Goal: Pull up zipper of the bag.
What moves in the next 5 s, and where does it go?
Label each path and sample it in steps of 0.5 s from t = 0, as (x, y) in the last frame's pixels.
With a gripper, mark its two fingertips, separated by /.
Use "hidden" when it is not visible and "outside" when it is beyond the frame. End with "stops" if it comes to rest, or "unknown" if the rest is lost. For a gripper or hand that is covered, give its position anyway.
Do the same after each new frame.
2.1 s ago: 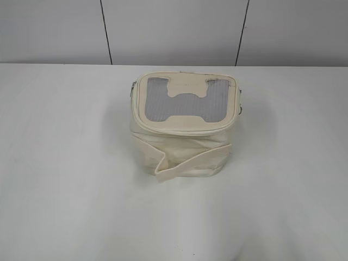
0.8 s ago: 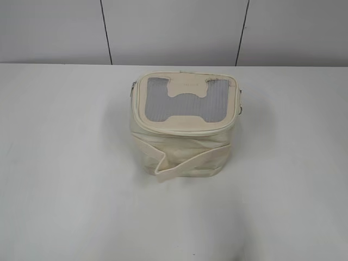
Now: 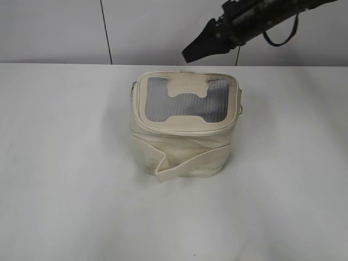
metal ring zipper pull: (132, 90) (129, 90) (125, 91) (125, 91) (125, 91) (125, 91) (126, 90) (124, 88) (122, 86) (126, 91) (127, 90)
robot's left gripper: outside outside outside (44, 94)/(55, 95) (64, 88)/(70, 94) (98, 92)/(109, 106) (116, 88)/(126, 101) (128, 99)/(128, 100) (112, 103)/(112, 103) (102, 114)/(105, 120) (116, 84)/(129, 100)
robot's right gripper: (186, 56)/(193, 53) (161, 78)/(168, 75) (162, 83)/(163, 82) stops

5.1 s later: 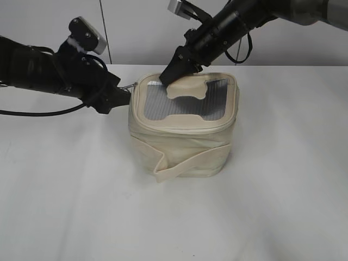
metal ring zipper pull: (127, 90) (125, 89) (120, 99) (133, 122) (166, 145) (184, 145) stops
robot's left gripper: (120, 83)/(132, 99) (129, 96)/(129, 96) (117, 103)/(117, 103) (116, 130)/(116, 130) (182, 158)/(183, 159) (148, 143)/(166, 163) (155, 42)/(164, 49) (195, 56)/(203, 61) (200, 78)/(202, 80) stops
robot's right gripper: (162, 82)/(163, 81) (162, 82)/(163, 81) (162, 81)/(163, 81) (160, 81)/(162, 81) (160, 81)/(161, 81) (181, 68)/(191, 69) (247, 74)/(256, 75) (242, 115)/(258, 112) (239, 126)/(255, 122) (236, 117)/(249, 113) (234, 106)/(243, 103)

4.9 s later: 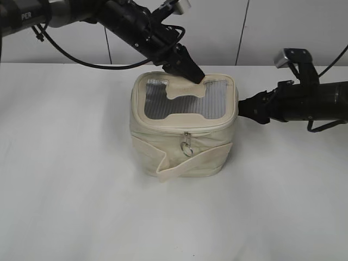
metal ring zipper pull: (186, 145) (186, 145) (188, 144) (189, 143) (187, 141) (180, 141) stops
metal ring zipper pull: (238, 101) (238, 101) (241, 113) (235, 129) (204, 143) (187, 144) (189, 146) stops
robot's left gripper: (201, 79)/(201, 80) (201, 79)/(201, 80) (201, 79)/(202, 79) (201, 78)/(201, 79) (201, 78)/(202, 78) (195, 70)/(204, 70) (156, 43)/(165, 44) outside outside stops
robot's right gripper: (234, 108)/(245, 105) (231, 106)/(232, 106) (245, 120)/(245, 120) (251, 145)/(251, 145) (179, 157)/(179, 157) (184, 170)/(200, 168) (277, 185)/(299, 181) outside outside stops

